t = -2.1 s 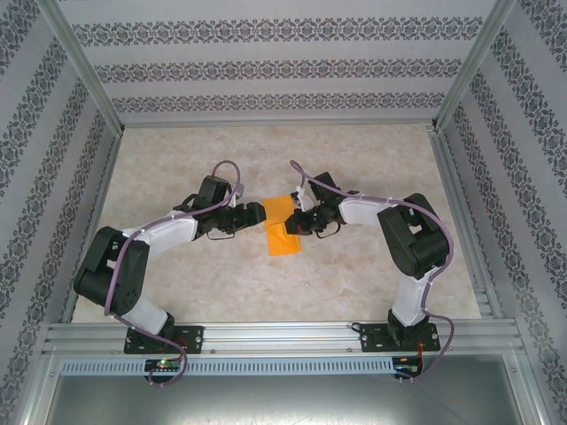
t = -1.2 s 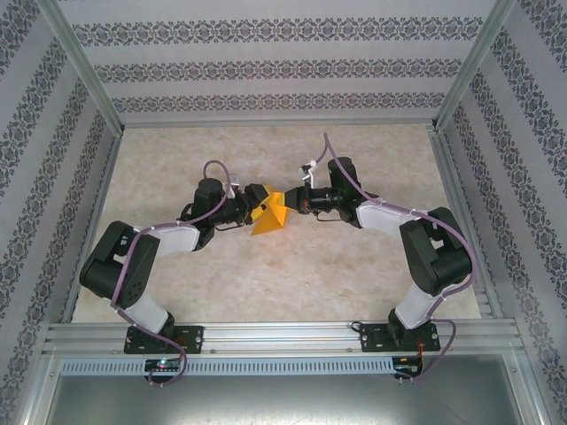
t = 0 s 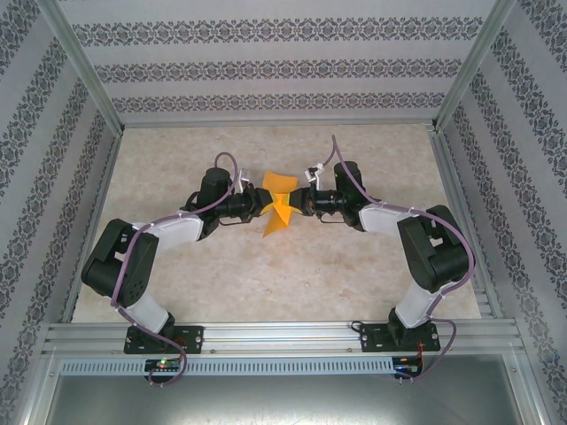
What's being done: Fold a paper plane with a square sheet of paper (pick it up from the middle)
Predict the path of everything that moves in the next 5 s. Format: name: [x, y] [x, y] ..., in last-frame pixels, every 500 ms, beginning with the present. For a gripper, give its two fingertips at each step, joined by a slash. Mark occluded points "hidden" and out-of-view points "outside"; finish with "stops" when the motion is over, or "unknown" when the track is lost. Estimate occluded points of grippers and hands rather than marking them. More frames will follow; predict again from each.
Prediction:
orange sheet of paper: [279, 200] [280, 197] [279, 198] [292, 201] [315, 213] [305, 223] [297, 225] [292, 224] [293, 225] [290, 224] [287, 222]
robot's left gripper: [276, 202]/[277, 200] [276, 200]/[277, 200] [278, 196]/[278, 196] [274, 201]/[280, 193] [252, 194]/[260, 183] [240, 208]/[249, 196] [252, 213]/[260, 204] [281, 217]/[287, 214] [281, 225]/[286, 222] [281, 231]/[286, 229] [281, 231]/[286, 229]
robot's right gripper: [283, 202]/[284, 203] [292, 201]/[298, 206] [284, 208]/[288, 213] [292, 216]/[292, 216] [330, 225]/[330, 225] [296, 241]/[305, 237] [289, 234]/[302, 233] [305, 239]/[317, 241] [307, 246]/[309, 247] [303, 246]/[304, 246] [292, 243]/[293, 243]

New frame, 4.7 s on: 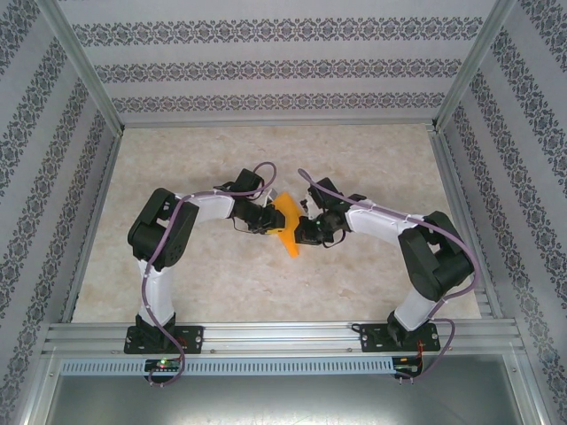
robot's left gripper: [281, 231]/[286, 229] [281, 231]/[285, 230] [281, 231]/[285, 230] [281, 231]/[285, 230] [282, 231]/[286, 230] [282, 231]/[286, 230] [282, 231]/[286, 230] [283, 231]/[287, 230] [282, 230]/[286, 229] [279, 226]/[286, 224] [283, 213]/[287, 211]
robot's right gripper: [297, 242]/[298, 242] [290, 241]/[291, 241] [287, 236]/[288, 237] [289, 240]/[290, 241] [289, 238]/[291, 239] [292, 240]/[293, 240] [292, 240]/[293, 241] [291, 240]/[293, 241] [286, 239]/[294, 241] stops

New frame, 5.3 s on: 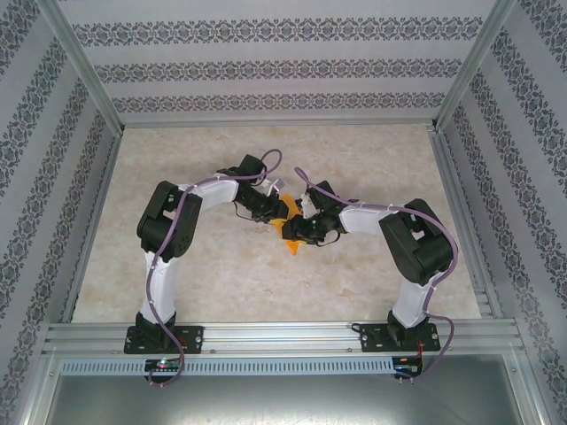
robot's left gripper: [286, 221]/[289, 220] [279, 227]/[283, 227] [277, 227]/[282, 226] [280, 226]/[288, 223] [284, 231]/[290, 229] [282, 232]/[285, 232] [280, 230]/[281, 230] [279, 228]/[280, 228] [279, 228]/[281, 228] [278, 223]/[280, 223] [279, 222]/[281, 222]
robot's right gripper: [283, 237]/[293, 240] [284, 237]/[294, 239] [285, 235]/[294, 239] [285, 236]/[293, 239] [287, 238]/[294, 240] [286, 237]/[294, 240] [286, 234]/[293, 237] [288, 219]/[293, 221] [292, 222]/[297, 224] stops

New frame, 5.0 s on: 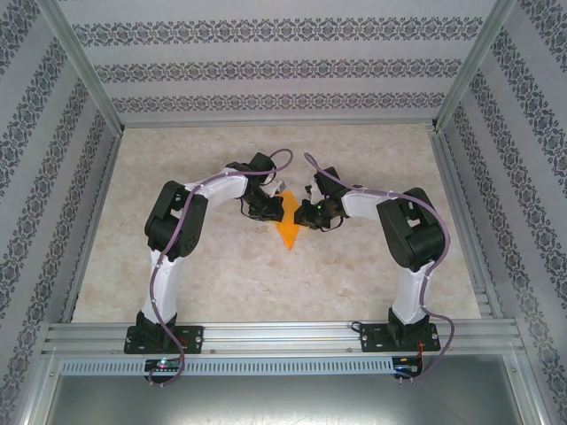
robot's right gripper: [296, 223]/[299, 224] [296, 223]/[299, 224] [296, 223]/[298, 224] [296, 223]/[298, 224] [294, 221]/[299, 223] [296, 219]/[299, 220] [297, 215]/[300, 216] [303, 211]/[304, 212] [310, 206]/[312, 206] [290, 226]/[291, 227] [285, 235]/[286, 235]

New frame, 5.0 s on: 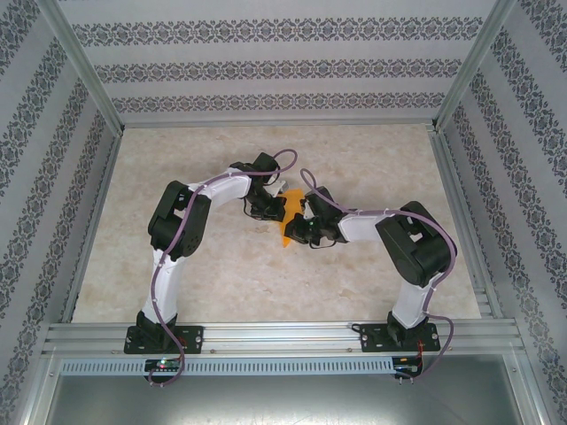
robot's right gripper: [285, 235]/[286, 235] [282, 239]/[283, 239] [279, 241]/[280, 241] [275, 245]/[276, 246] [275, 247]/[276, 247] [296, 218]/[296, 218] [300, 216]/[301, 217] [300, 216]/[300, 217] [299, 217]/[299, 217] [299, 217]/[299, 218] [306, 211]/[312, 215]

